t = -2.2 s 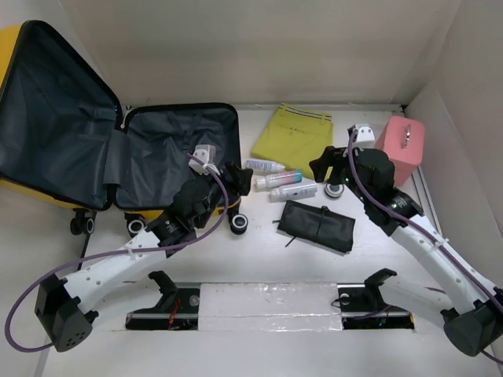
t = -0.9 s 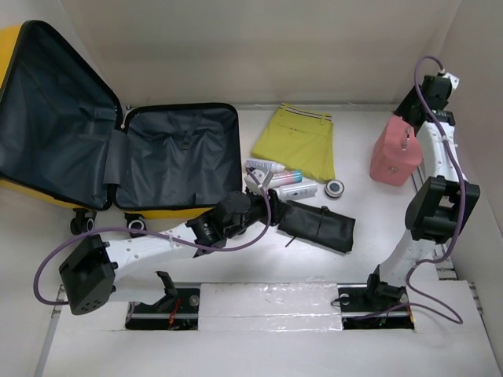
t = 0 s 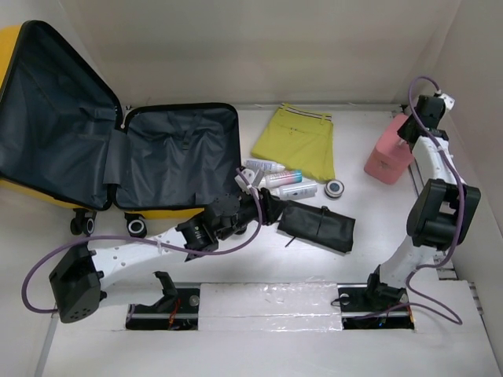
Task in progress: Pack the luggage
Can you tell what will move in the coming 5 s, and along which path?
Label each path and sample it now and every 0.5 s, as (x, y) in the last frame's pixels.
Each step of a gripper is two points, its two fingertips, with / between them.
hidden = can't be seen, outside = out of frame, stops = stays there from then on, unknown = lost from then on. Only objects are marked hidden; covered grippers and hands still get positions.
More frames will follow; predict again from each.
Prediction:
pink cosmetic case: (392, 148) (330, 102) (185, 136) (169, 166) (180, 163) stops
black roll pouch: (317, 226) (317, 226) (317, 226) (317, 226) (317, 226) (317, 226) (320, 227) (323, 228) (294, 210) (281, 208) (292, 224)
robot's left gripper: (279, 198)/(287, 202) (253, 168)/(265, 171) (170, 141)/(176, 140) (164, 149)/(172, 147) (176, 149)/(191, 142) (264, 185)/(282, 188) (277, 205)/(297, 213) (292, 215)/(294, 216) (295, 178)/(297, 178) (214, 115)/(217, 114) (208, 159)/(231, 151)
robot's right gripper: (408, 133)/(409, 133) (339, 91)/(340, 91) (185, 116)/(186, 116) (163, 148)/(164, 148) (172, 127)/(190, 130) (329, 144)/(329, 144) (338, 168)/(348, 172) (335, 171)/(345, 174) (344, 163)/(354, 166) (313, 173)/(326, 174) (313, 207)/(334, 214)

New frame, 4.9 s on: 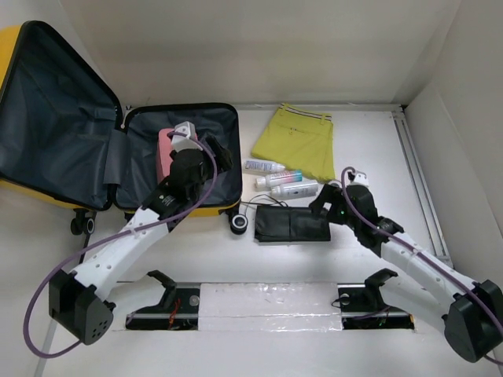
pink cosmetic case: (179, 163) (179, 163) (178, 163) (164, 164) (146, 166) stops
black roll pouch: (292, 224) (288, 223) (286, 216) (282, 179) (229, 149) (202, 148) (203, 158) stops
robot's left gripper: (205, 158)/(228, 151) (216, 162)/(234, 155) (210, 169)/(215, 167) (188, 163)/(193, 160) (165, 169)/(169, 163) (160, 150)/(166, 143) (207, 145)/(220, 139) (268, 166)/(287, 174) (288, 175)/(302, 188) (292, 185)/(303, 196) (296, 201)/(304, 210)
robot's right gripper: (311, 204)/(332, 210) (310, 216)/(322, 223) (319, 206)/(319, 206) (318, 153)/(318, 153) (248, 132)/(248, 132) (199, 121)/(212, 122) (241, 97)/(249, 97) (334, 163)/(335, 164) (335, 174)/(345, 178) stops

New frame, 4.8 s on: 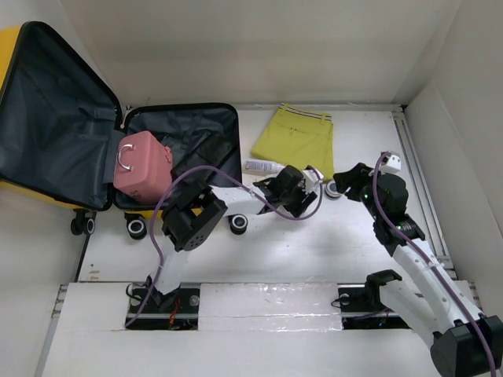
white spray bottle: (294, 196) (284, 189) hidden (202, 175) (219, 186) stops
pink and teal bottle: (279, 180) (279, 180) (279, 180) (279, 180) (279, 180) (279, 180) (280, 182) (277, 180) (212, 138) (192, 139) (190, 144)
robot's left gripper: (295, 198)/(305, 209) (290, 193)/(299, 200) (202, 142)/(213, 139) (184, 156)/(204, 144) (202, 151)/(224, 143) (273, 171)/(293, 182) (275, 176)/(291, 187) (279, 193)/(287, 199) (225, 133)/(237, 132) (184, 151)/(205, 140) (260, 142)/(284, 142)
robot's right gripper: (335, 174)/(347, 177) (338, 171)/(350, 174) (333, 173)/(345, 176) (328, 175)/(340, 177) (332, 176)/(334, 177) (331, 175)/(342, 178) (331, 175)/(342, 178) (332, 174)/(344, 177) (332, 174)/(344, 177) (331, 174)/(343, 177) (336, 177)/(336, 177)

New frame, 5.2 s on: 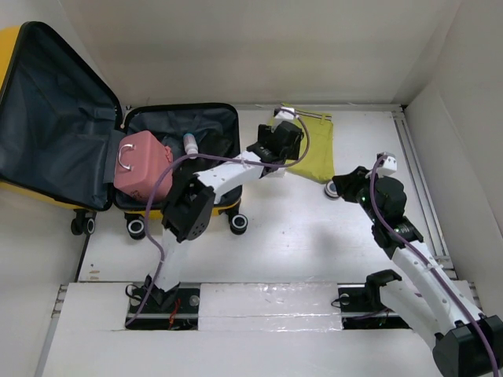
pink and teal bottle: (190, 145) (190, 145) (190, 145) (190, 145) (190, 145) (190, 145) (190, 145) (185, 149) stops
white tube: (264, 168) (264, 168) (250, 200) (254, 201) (258, 199) (257, 192) (226, 152) (228, 164) (230, 170) stops
robot's left gripper: (267, 146)/(290, 149) (263, 156)/(281, 160) (263, 176)/(285, 182) (250, 181)/(269, 182) (249, 199)/(266, 200) (259, 194)/(269, 195) (212, 141)/(223, 138) (206, 154)/(230, 148) (315, 167)/(340, 175) (328, 181)/(351, 190) (331, 189)/(346, 196)
robot's right gripper: (334, 176)/(338, 177) (333, 177)/(339, 178) (333, 177)/(338, 178) (333, 177)/(338, 178) (333, 177)/(338, 178) (331, 176)/(341, 178) (331, 176)/(340, 178) (332, 176)/(341, 178) (364, 163)/(374, 168) (365, 154)/(380, 160) (363, 155)/(379, 160)

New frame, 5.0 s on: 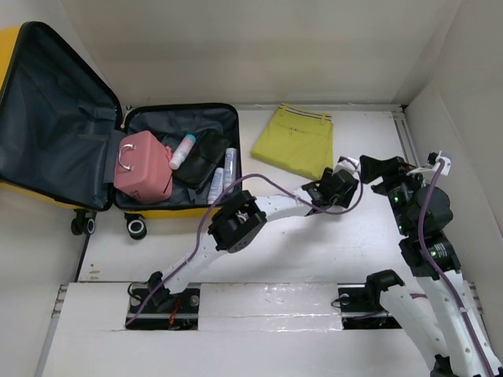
folded yellow shorts: (297, 142) (297, 142) (297, 142) (297, 142) (297, 142) (303, 155) (310, 165) (310, 162) (307, 155) (277, 142) (236, 144)
robot's left gripper: (331, 189)/(346, 196) (246, 129)/(265, 126) (196, 158)/(218, 147) (288, 146)/(307, 145) (301, 164)/(303, 164) (290, 180)/(304, 178) (282, 190)/(296, 181) (290, 183)/(295, 179) (281, 164)/(283, 163) (253, 110)/(256, 109) (147, 107)/(149, 106)
robot's right gripper: (363, 155)/(379, 160) (352, 161)/(367, 165) (336, 167)/(350, 170) (328, 153)/(343, 161) (323, 162)/(324, 163) (328, 179)/(328, 179) (336, 177)/(343, 185) (347, 169)/(355, 175) (347, 158)/(356, 161) (342, 161)/(351, 164) (338, 164)/(347, 166)

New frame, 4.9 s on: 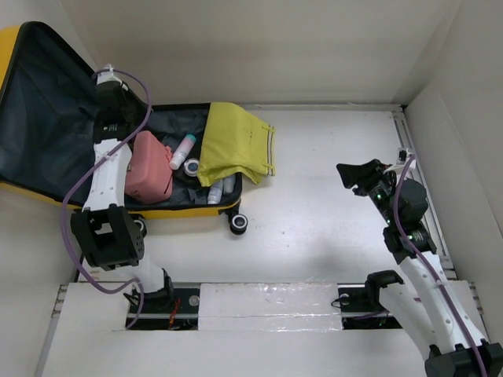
folded yellow shorts: (236, 144) (234, 144) (236, 144) (235, 144) (213, 142) (187, 145) stops
robot's left gripper: (147, 107)/(149, 106) (198, 141)/(212, 137) (205, 143)/(216, 139) (209, 140)/(211, 139) (183, 120)/(185, 119) (147, 136)/(149, 134) (130, 137)/(146, 126) (62, 157)/(76, 137) (56, 196)/(69, 173) (58, 206)/(68, 183) (37, 187)/(47, 161)
robot's right gripper: (338, 164)/(347, 166) (333, 166)/(343, 168) (330, 167)/(340, 170) (330, 167)/(339, 169) (330, 167)/(340, 169) (330, 167)/(339, 169) (321, 174)/(323, 174) (292, 186)/(292, 185) (281, 192)/(287, 190) stops

